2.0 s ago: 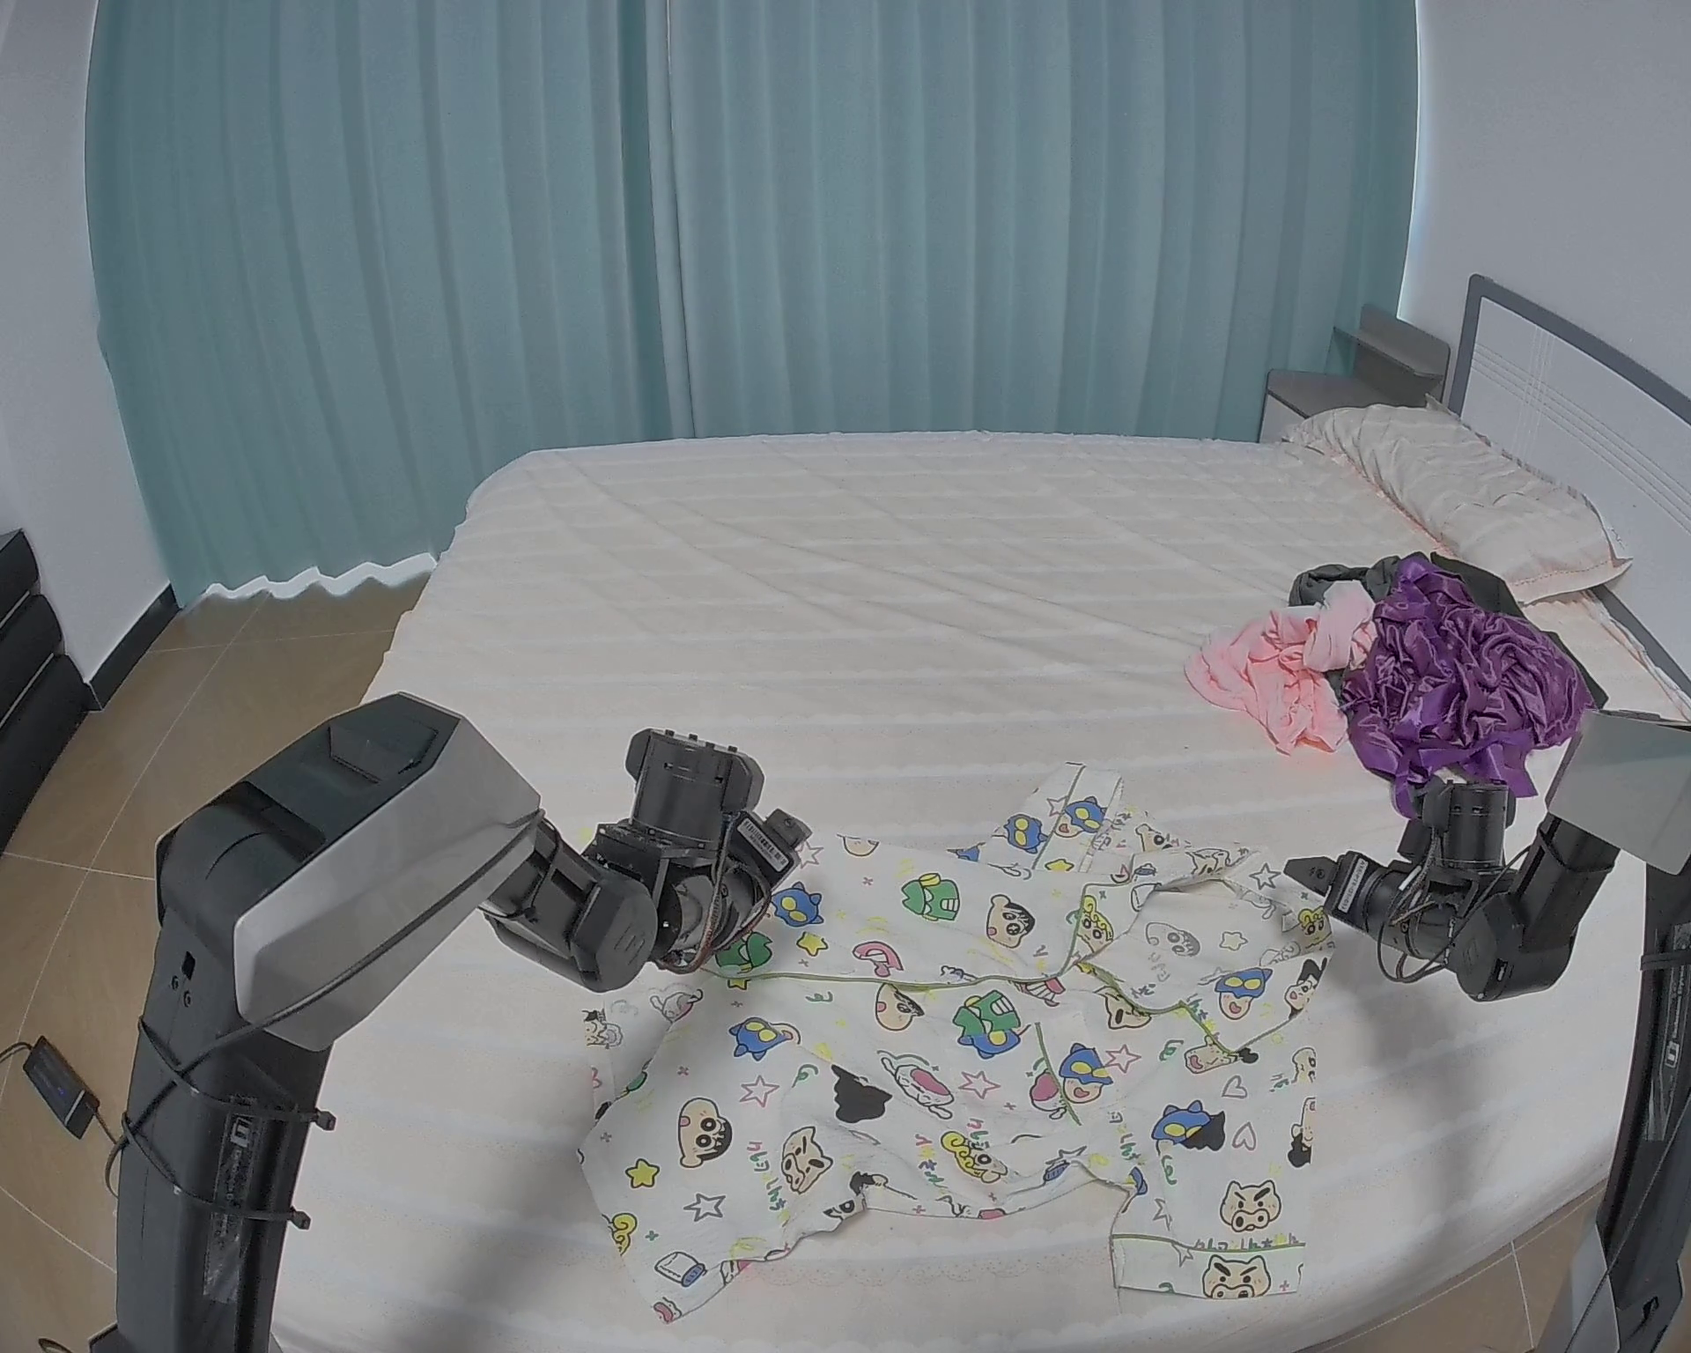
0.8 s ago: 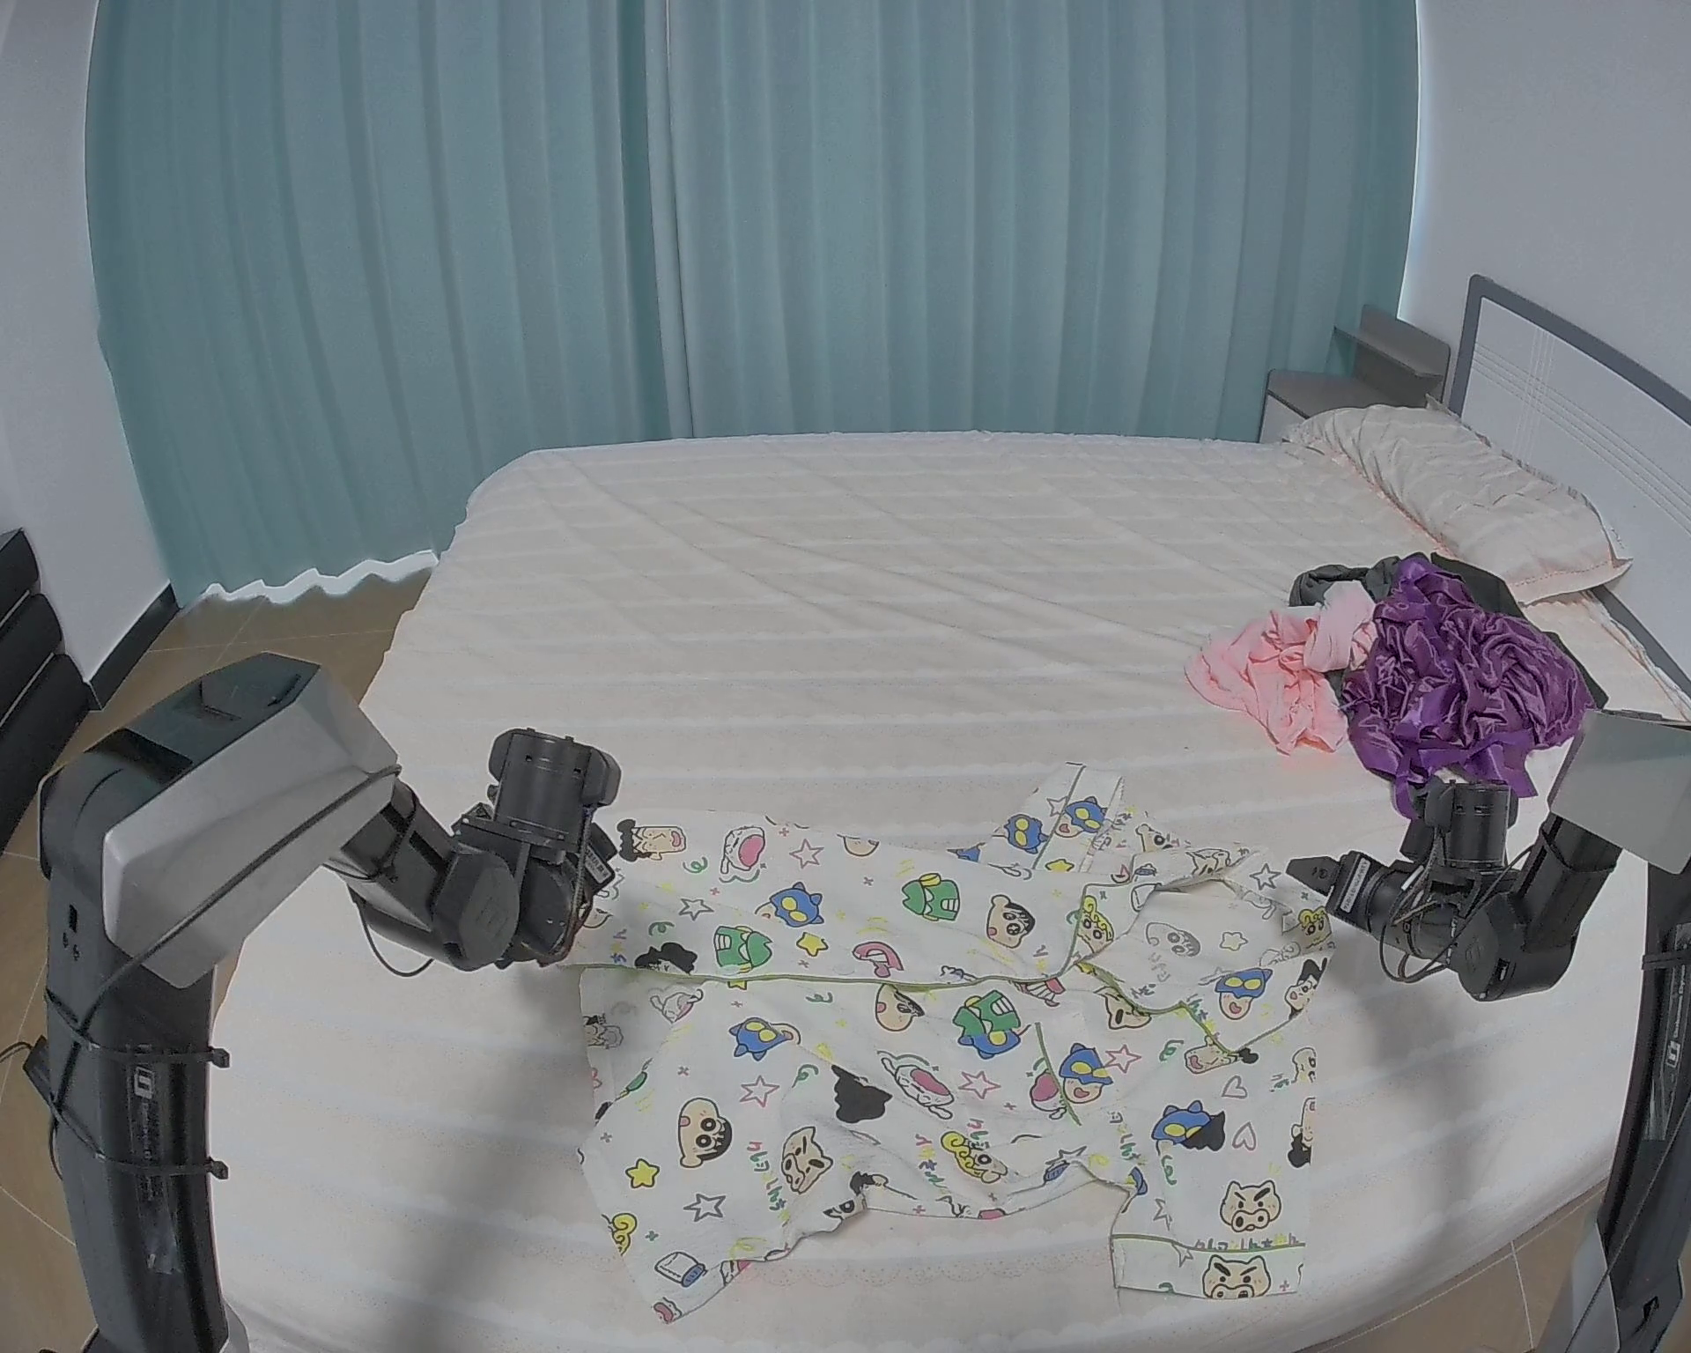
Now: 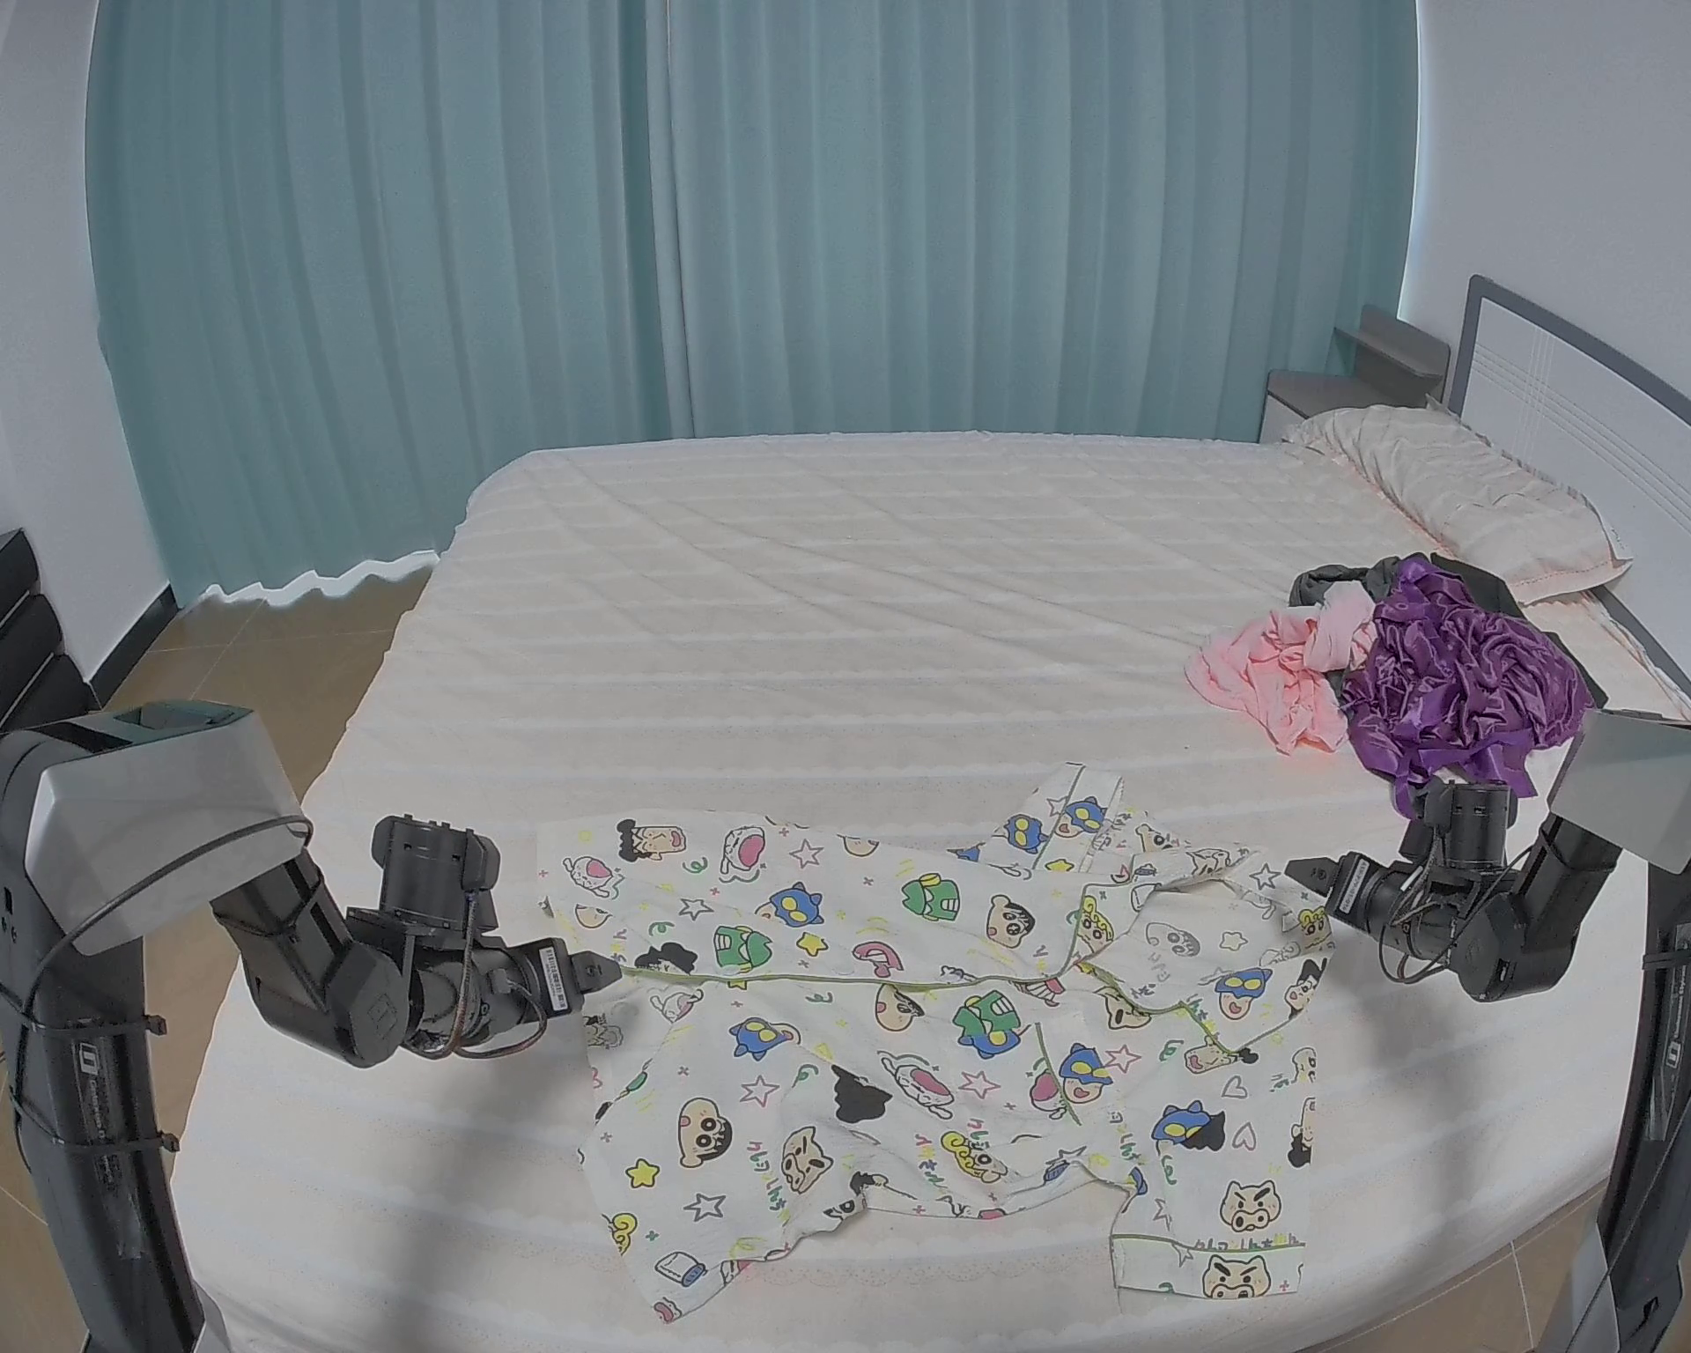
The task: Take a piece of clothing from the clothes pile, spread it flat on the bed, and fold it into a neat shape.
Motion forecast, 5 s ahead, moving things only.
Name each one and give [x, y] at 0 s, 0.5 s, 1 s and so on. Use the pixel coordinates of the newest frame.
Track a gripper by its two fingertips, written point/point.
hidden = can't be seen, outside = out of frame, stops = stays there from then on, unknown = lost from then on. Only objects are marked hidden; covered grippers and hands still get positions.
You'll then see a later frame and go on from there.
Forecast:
robot's left gripper: [510, 996]/[614, 972] [566, 1029]/[672, 1014] [601, 1030]/[632, 1026] [582, 1039]/[587, 1039] [560, 1032]/[564, 1032] [548, 1036]/[656, 1029] [574, 1024]/[680, 1012] [609, 1013]/[630, 1010] [582, 1021]/[588, 1020] [529, 1003]/[534, 1002] [536, 1047]/[584, 1039]

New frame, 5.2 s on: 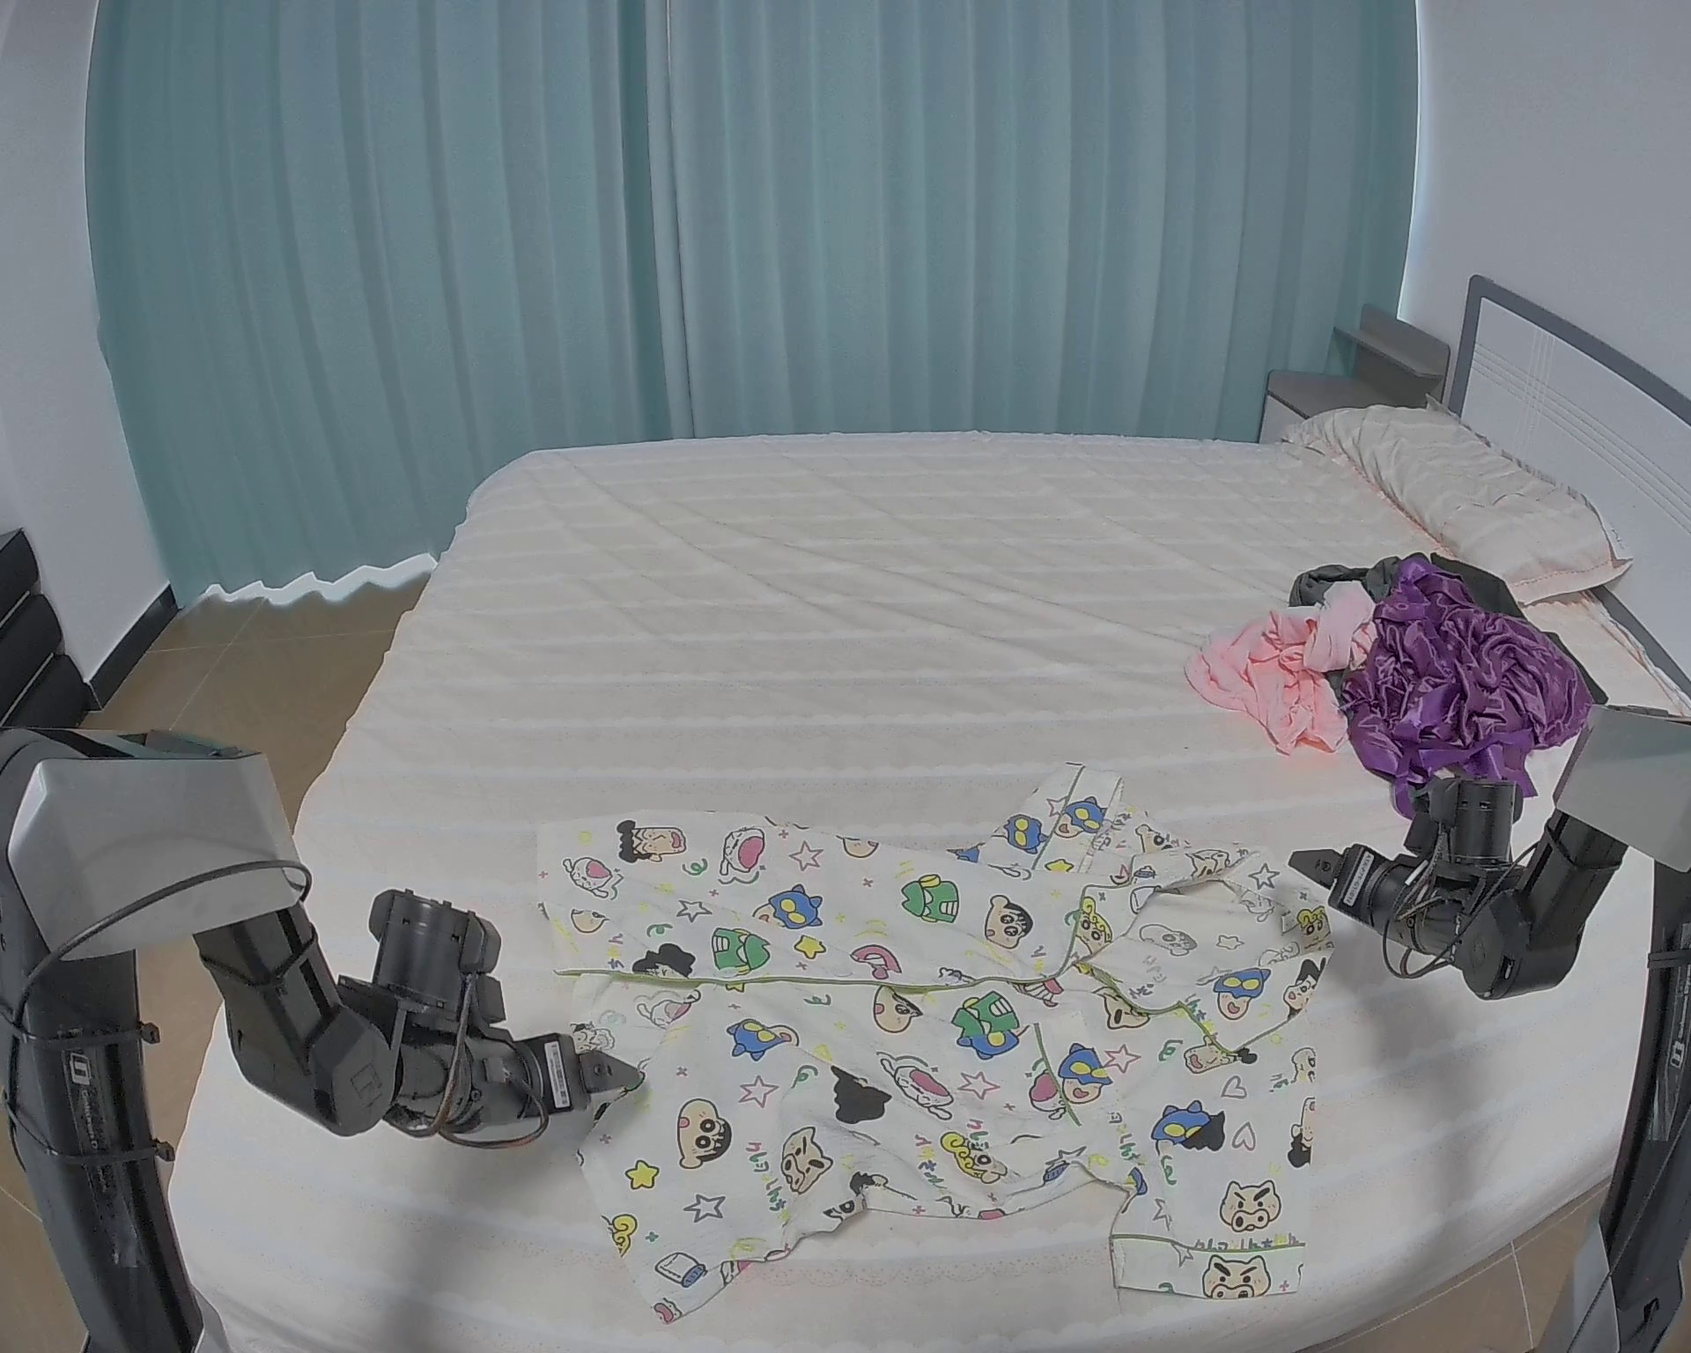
white cartoon-print pajama shirt: [956, 1031] [956, 1031] [956, 1031] [951, 1031] [947, 1024] [948, 1016] [954, 1015] [954, 1015] [953, 1008] [951, 973] [949, 961]
robot's left gripper: [526, 1094]/[631, 1074] [567, 1093]/[680, 1091] [594, 1143]/[658, 1146] [615, 1127]/[620, 1127] [573, 1076]/[579, 1075] [579, 972]/[584, 972] [546, 966]/[649, 931] [531, 1049]/[617, 991] [560, 1102]/[650, 1048] [561, 1116]/[664, 1065] [614, 1065]/[717, 1010]
robot's right gripper: [1297, 861]/[1368, 900] [1298, 859]/[1368, 899] [1298, 859]/[1368, 899] [1299, 857]/[1368, 898] [1299, 857]/[1369, 897] [1299, 857]/[1369, 897] [1299, 857]/[1369, 897] [1304, 840]/[1373, 884] [1284, 919]/[1358, 967] [1246, 1012]/[1319, 1065] [1239, 1055]/[1313, 1111]

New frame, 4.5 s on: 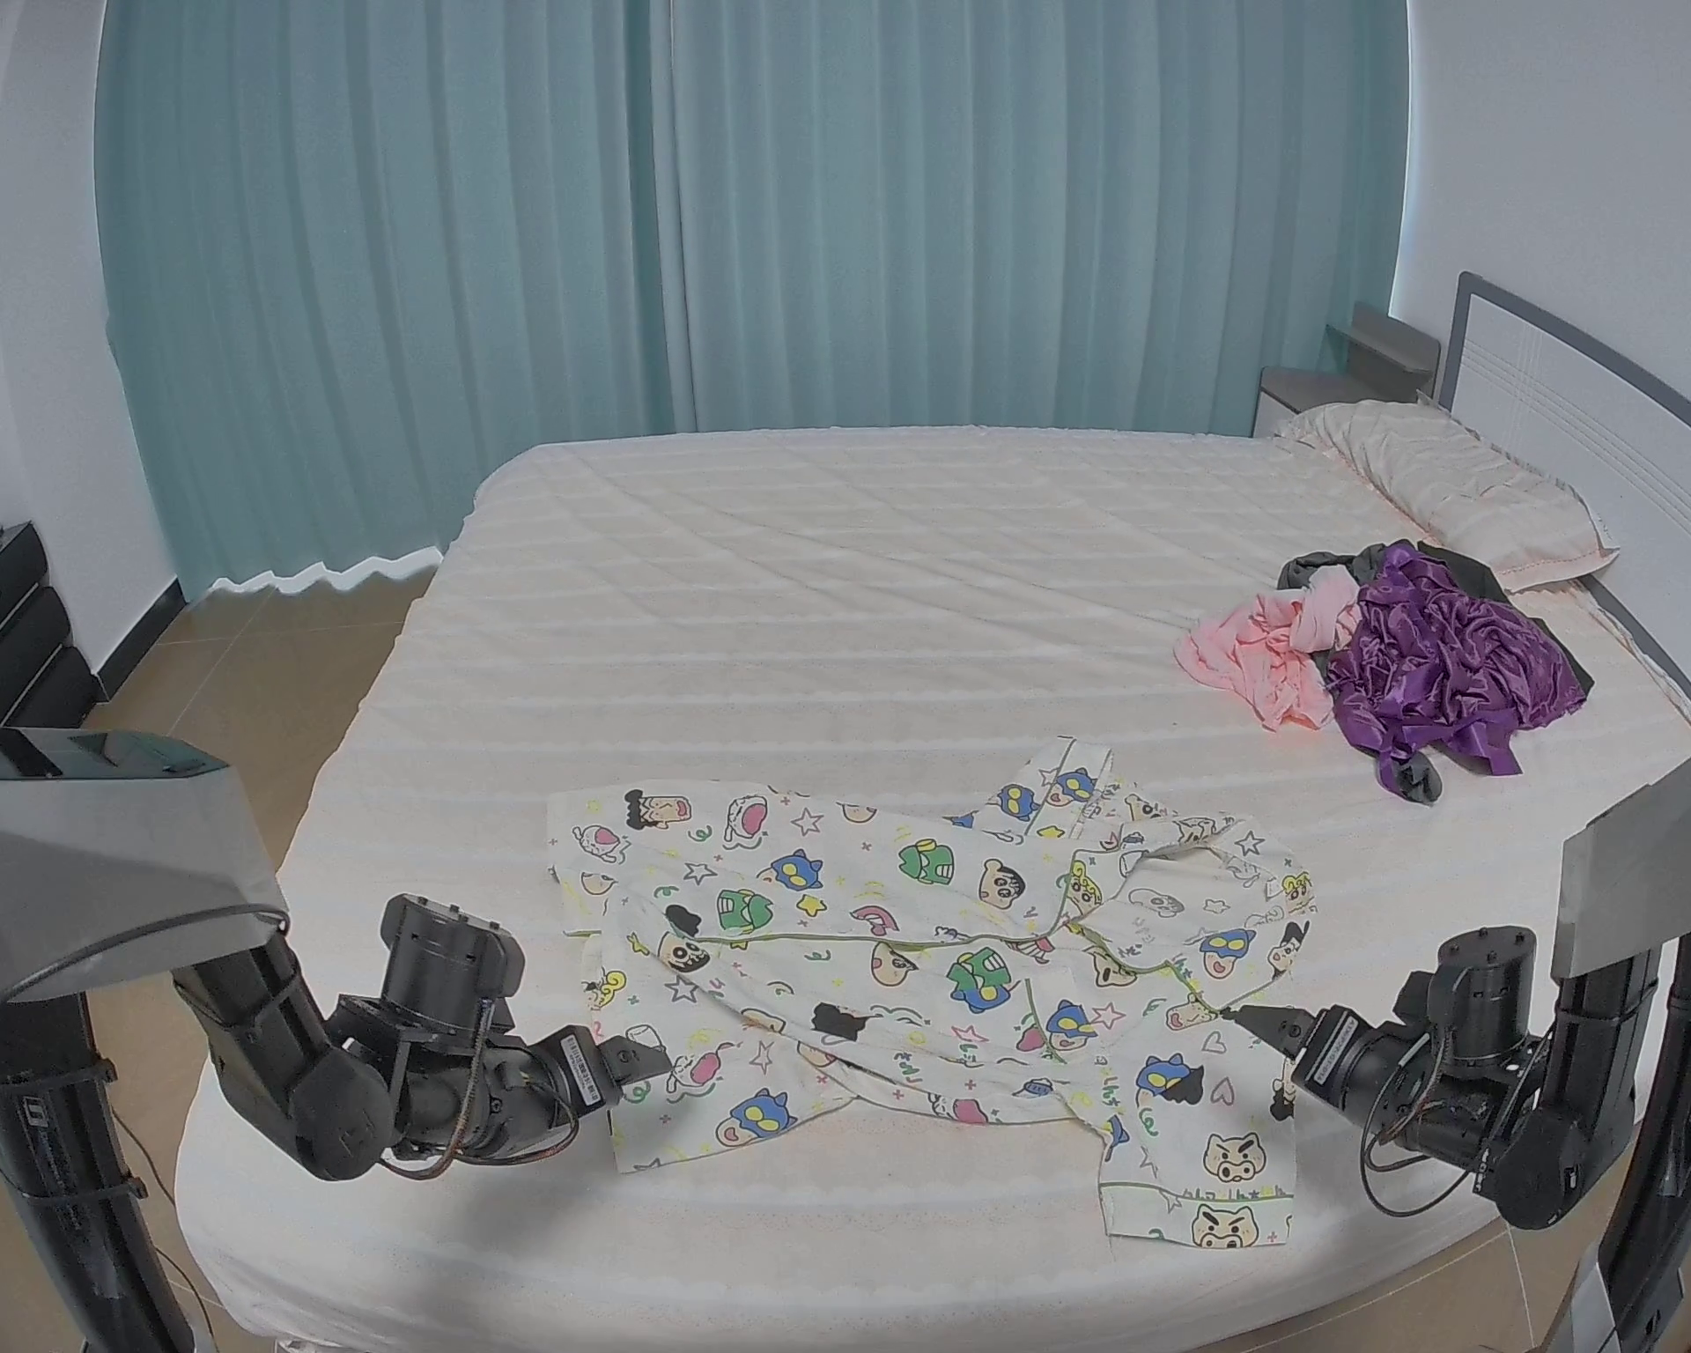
robot's left gripper: [561, 1116]/[664, 1065] [614, 1065]/[717, 1010] [601, 1065]/[707, 1021] [612, 1060]/[717, 1015] [654, 1052]/[662, 1049] [624, 1043]/[629, 1041] [600, 1058]/[697, 1015] [612, 1046]/[713, 1018] [612, 1057]/[714, 1037] [610, 1063]/[712, 1045] [623, 1047]/[725, 1029]
robot's right gripper: [1246, 1012]/[1319, 1065] [1239, 1055]/[1313, 1111] [1240, 1059]/[1315, 1115] [1240, 1060]/[1315, 1115] [1238, 1065]/[1314, 1120] [1229, 1082]/[1308, 1133] stops

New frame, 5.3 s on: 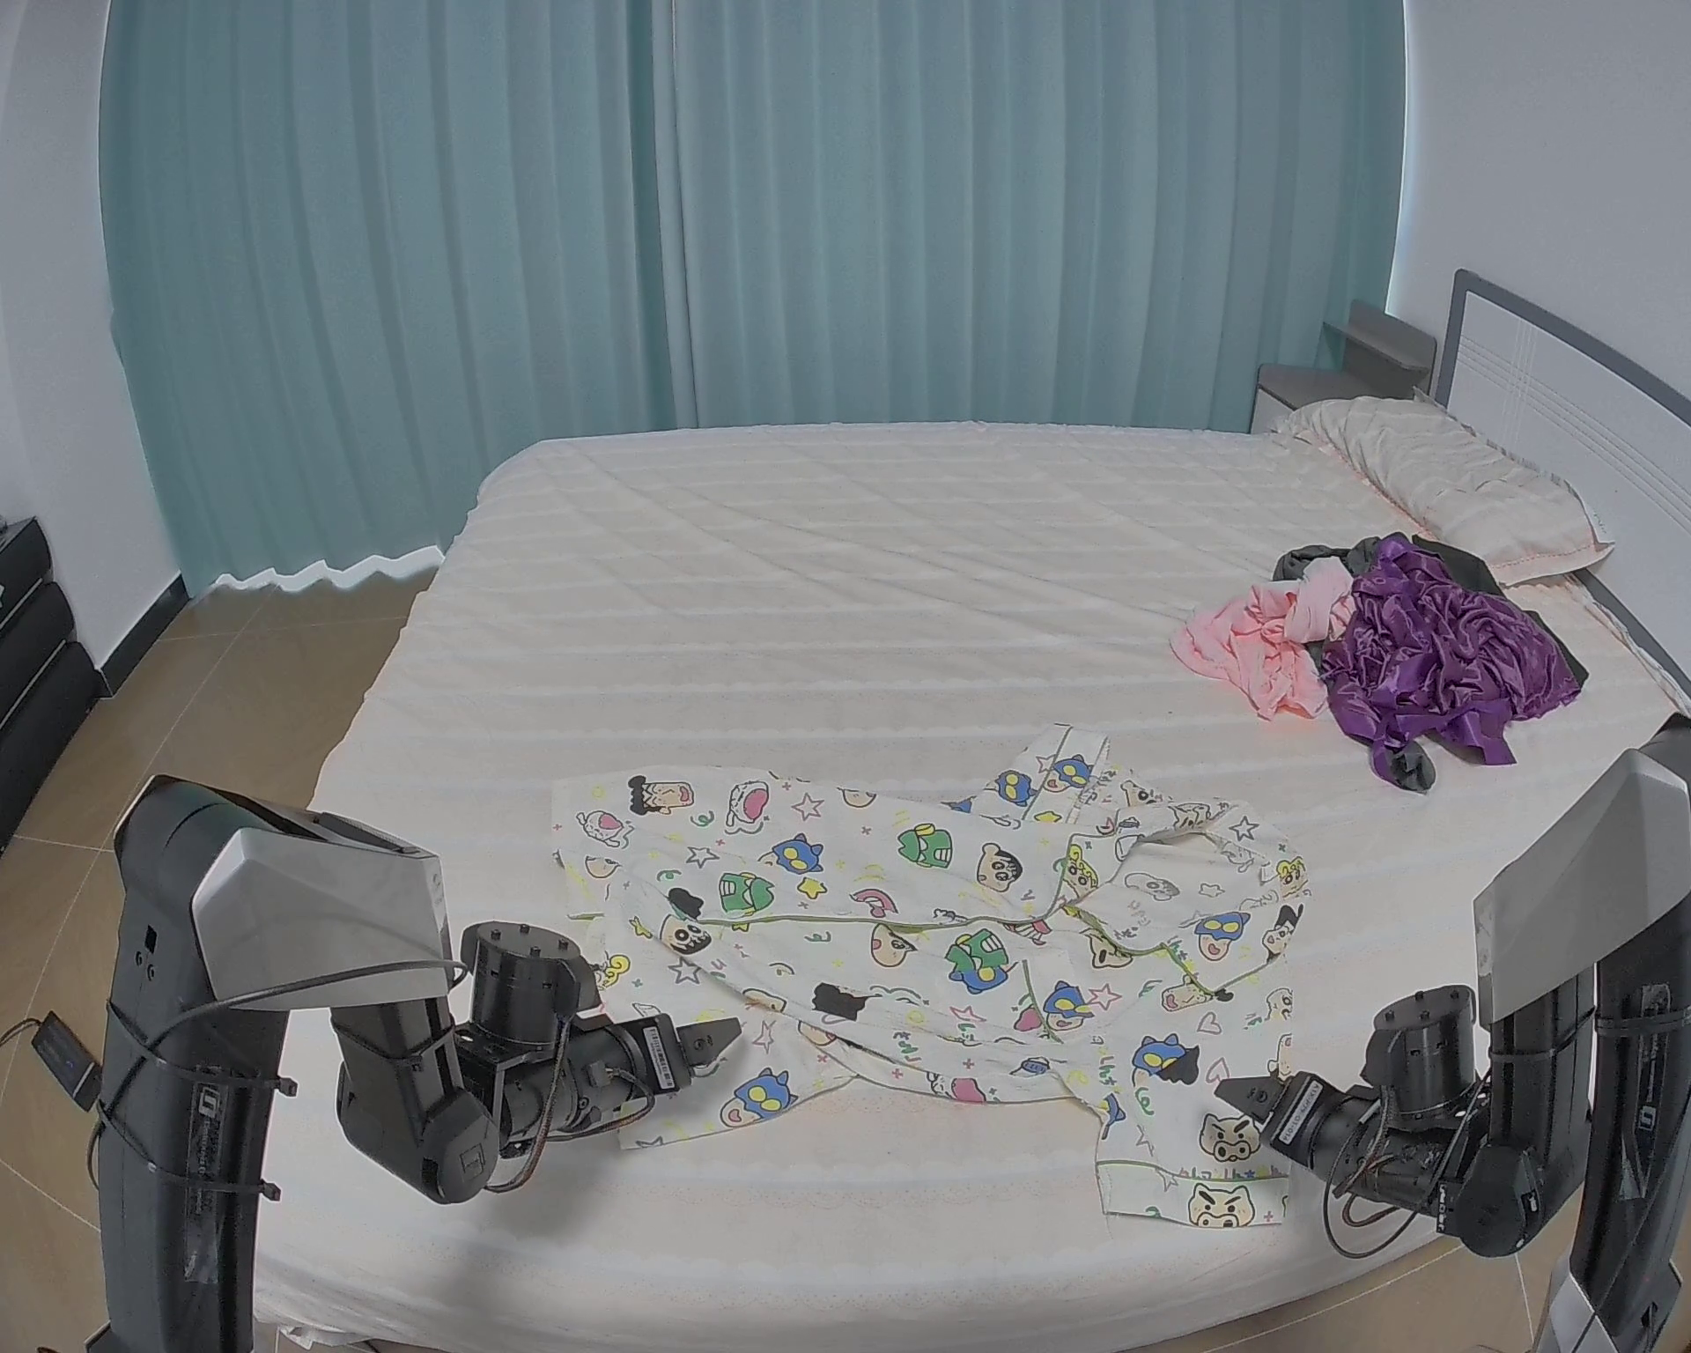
white cartoon-print pajama shirt: [948, 954] [948, 954] [948, 954] [947, 954] [946, 952] [946, 949] [951, 929] [957, 905] [962, 888] [943, 946] [917, 1007]
robot's left gripper: [631, 1044]/[732, 1024] [645, 1053]/[744, 1029] [660, 1047]/[684, 1042] [650, 1044]/[654, 1043] [644, 1030]/[648, 1029] [636, 1022]/[640, 1021] [616, 967]/[620, 966] [586, 884]/[590, 883] [568, 830]/[573, 830] [538, 1022]/[543, 1023] [554, 1210]/[558, 1212]
robot's right gripper: [1225, 1089]/[1305, 1139] [1226, 1089]/[1306, 1139] [1226, 1089]/[1307, 1139] [1230, 1096]/[1314, 1143] [1202, 1150]/[1298, 1175] [1243, 1164]/[1249, 1166] [1297, 1054]/[1301, 1056] [1345, 978]/[1349, 981] [1358, 959]/[1362, 962] [1350, 1058]/[1354, 1060] [1335, 1157]/[1340, 1158]

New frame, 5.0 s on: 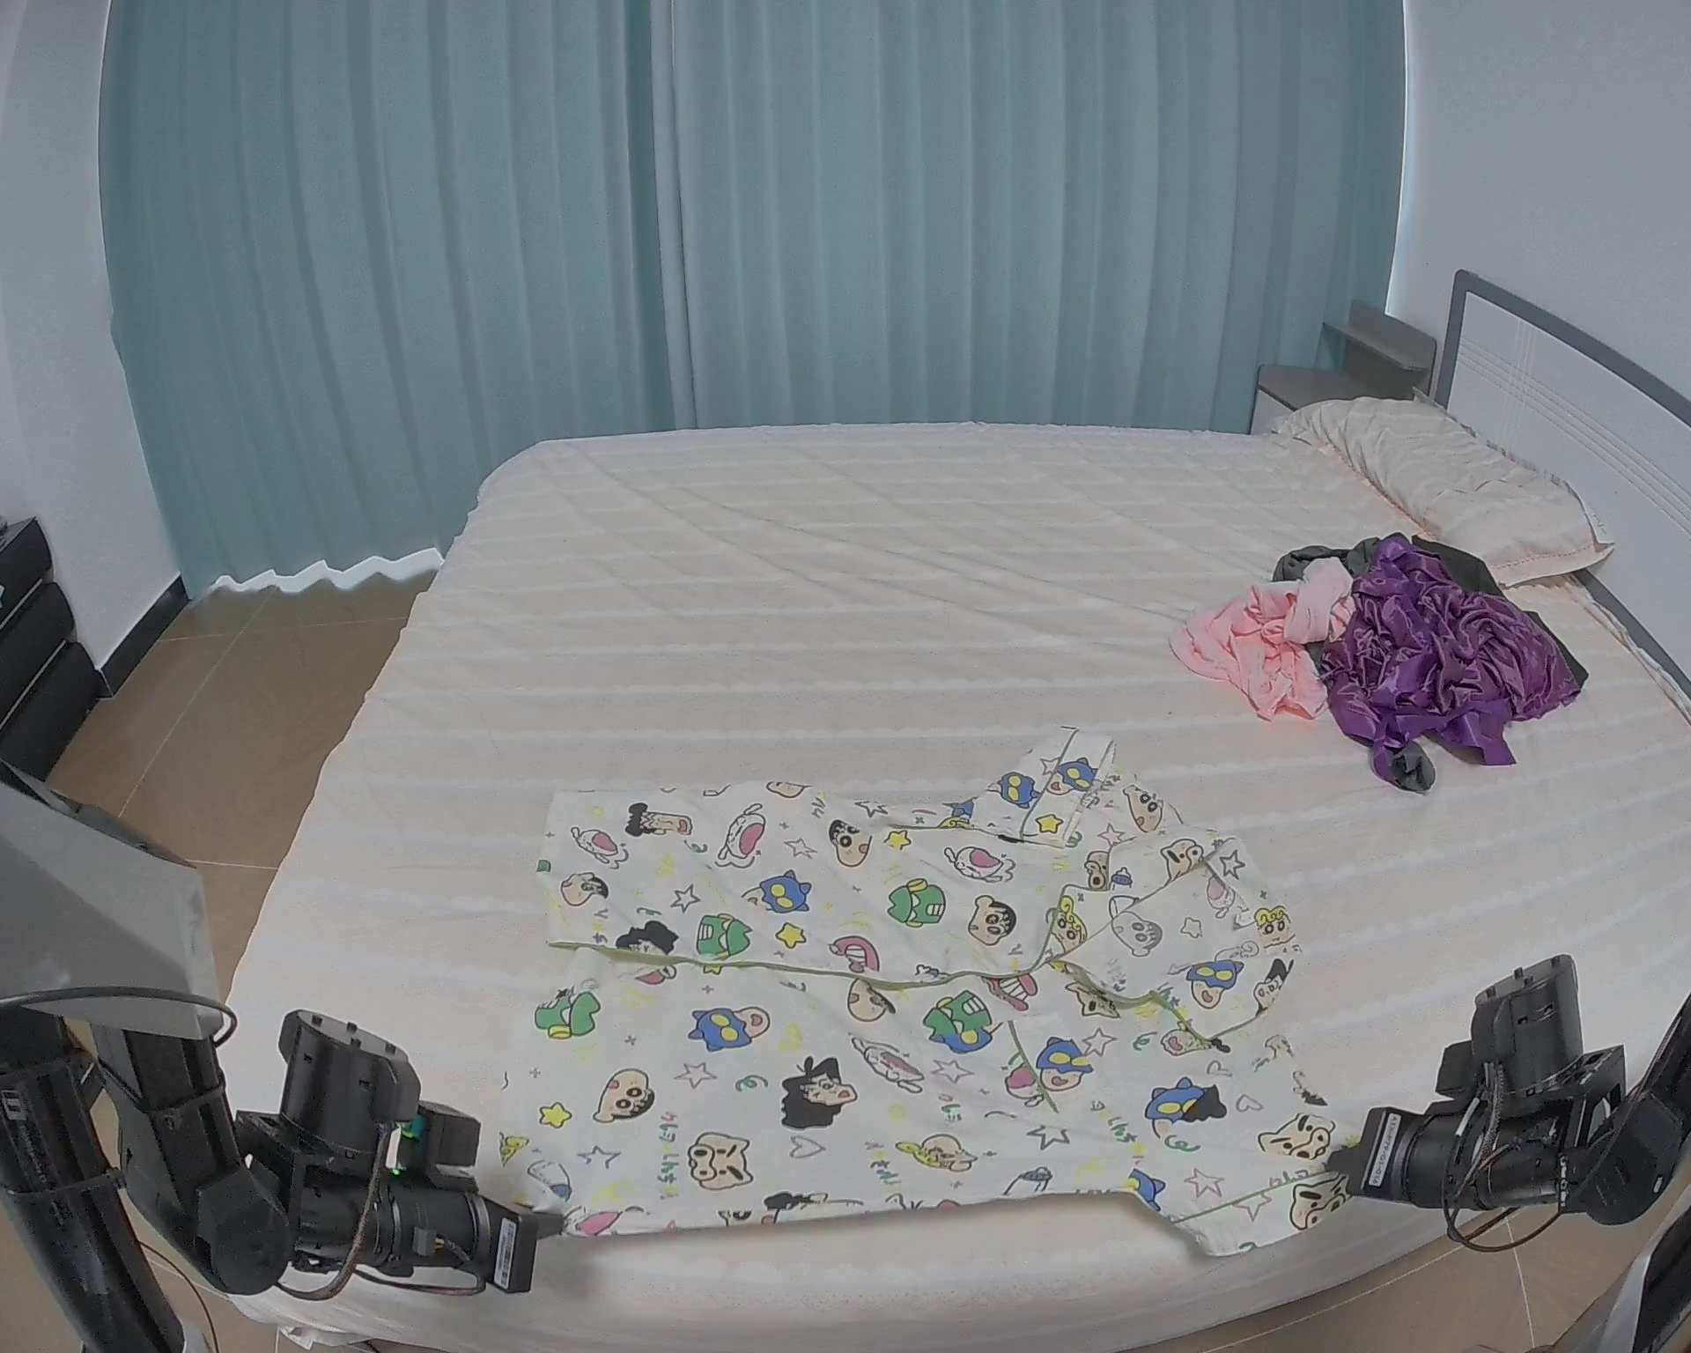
white cartoon-print pajama shirt: [917, 1007] [912, 1040] [908, 1061] [907, 1063] [906, 1065] [906, 1076] [906, 1095] [892, 1116] [875, 1138] [861, 1155] [861, 1155]
robot's left gripper: [554, 1210]/[558, 1212] [544, 1288]/[549, 1291] [538, 1301]/[543, 1303] [499, 1286]/[569, 1325] [447, 1213]/[554, 1232] [442, 1156]/[529, 1133] [448, 1161]/[532, 1130] [469, 1162]/[551, 1123] [470, 1168]/[552, 1128] [477, 1179]/[558, 1137] [489, 1191]/[572, 1149]
robot's right gripper: [1335, 1157]/[1340, 1158] [1316, 1225]/[1322, 1225] [1298, 1265]/[1304, 1264] [1280, 1282]/[1313, 1278] [1244, 1237]/[1355, 1237] [1252, 1141]/[1354, 1160] [1203, 995]/[1300, 1042] [1137, 916]/[1231, 978] [1095, 878]/[1184, 946] [1021, 863]/[1107, 927] [978, 902]/[1068, 956]

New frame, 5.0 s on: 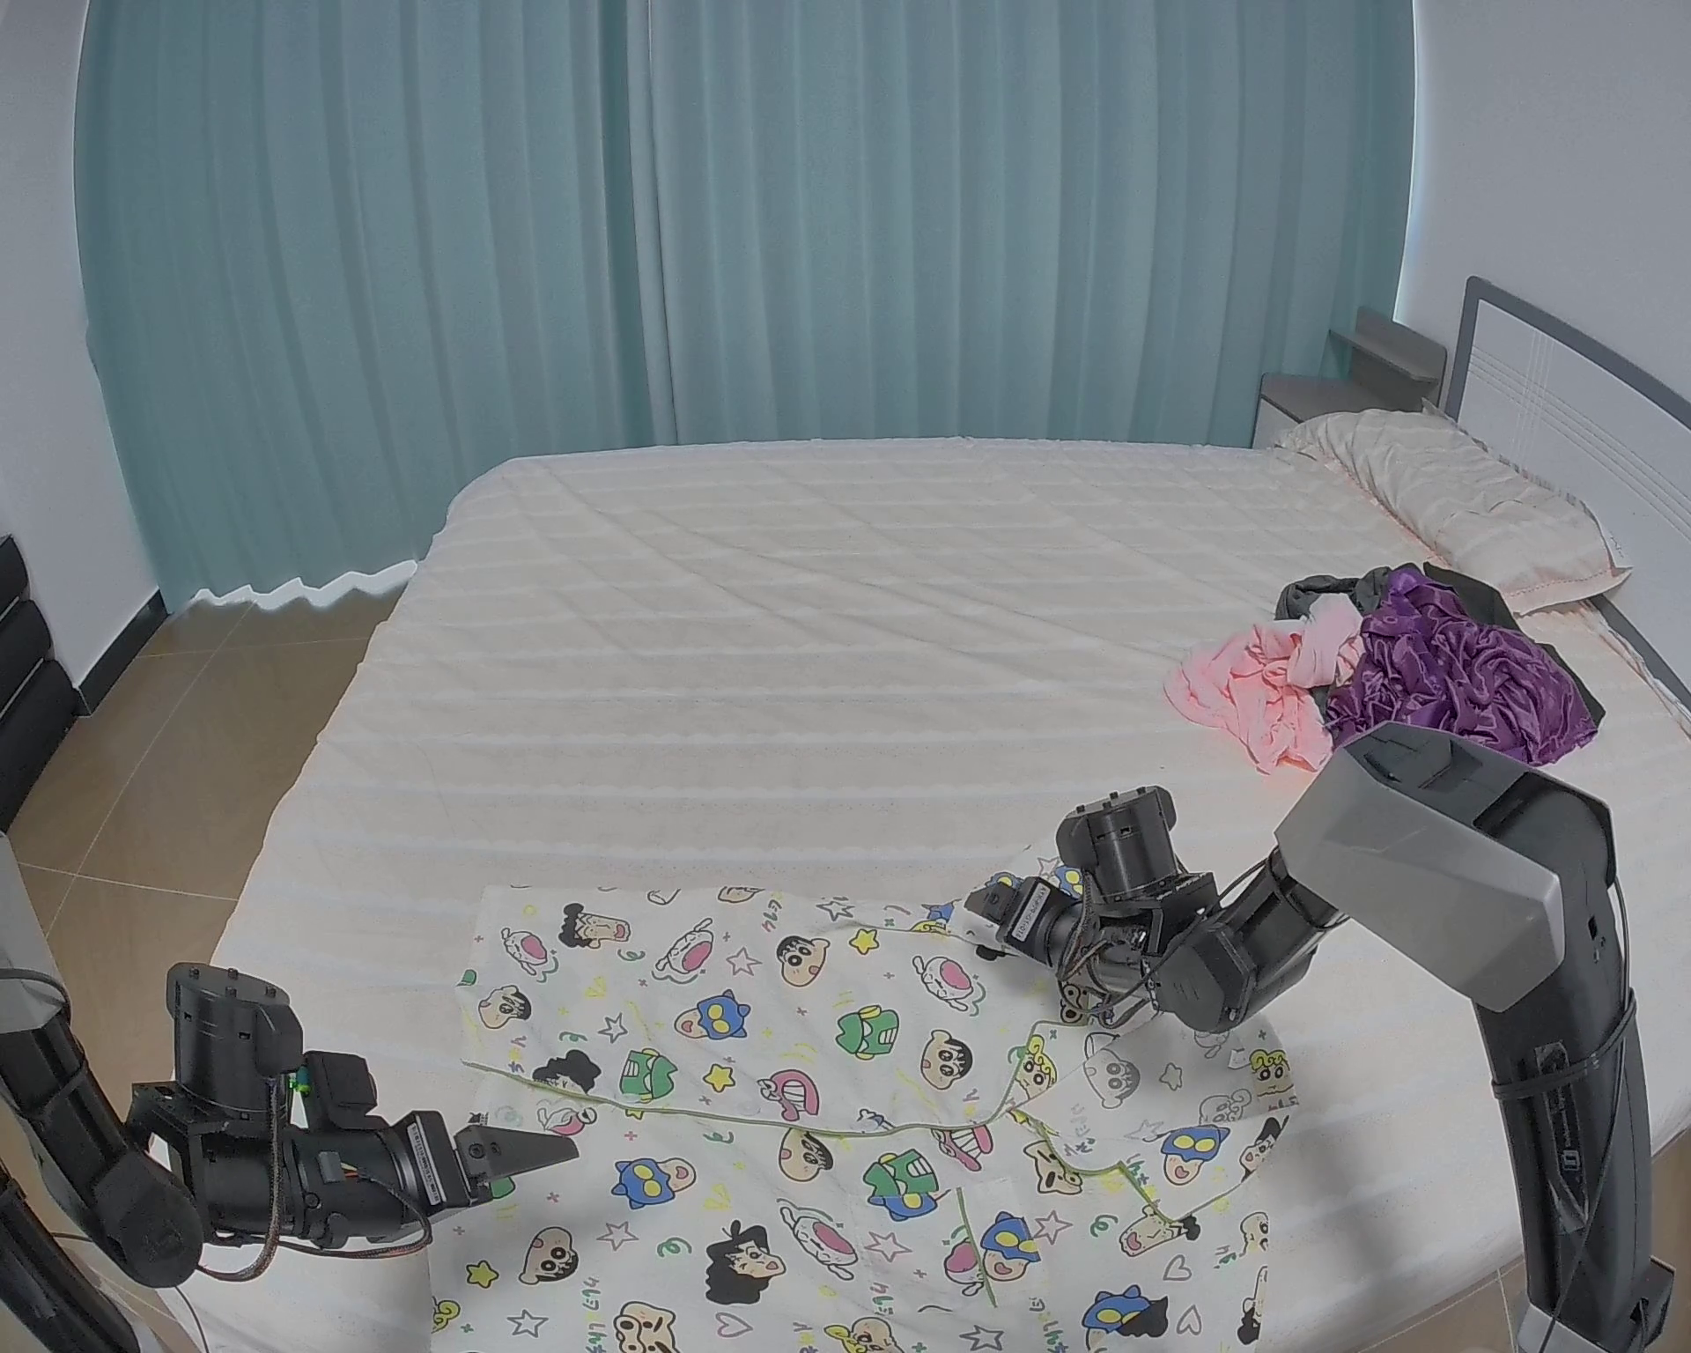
white cartoon-print pajama shirt: [861, 1155] [864, 1150] [867, 1142] [872, 1131] [900, 1081] [927, 1030] [938, 1009] stops
robot's left gripper: [489, 1191]/[572, 1149] [490, 1194]/[572, 1149] [490, 1195]/[572, 1149] [489, 1196]/[571, 1150] [484, 1211]/[563, 1158] [475, 1234]/[564, 1187] [491, 1268]/[604, 1243] [531, 1252]/[656, 1234] [566, 1232]/[628, 1219] [573, 1180]/[578, 1178] [574, 1150]/[579, 1148]
robot's right gripper: [978, 902]/[1068, 956] [945, 807]/[1033, 859] [1001, 599]/[1074, 664] [1053, 780]/[1137, 830] [1133, 918]/[1226, 957] [1194, 982]/[1283, 1026] [1198, 1014]/[1286, 1058] [1194, 1038]/[1282, 1081] [1194, 1042]/[1281, 1086] [1221, 1054]/[1316, 1078] [1208, 1114]/[1303, 1118]

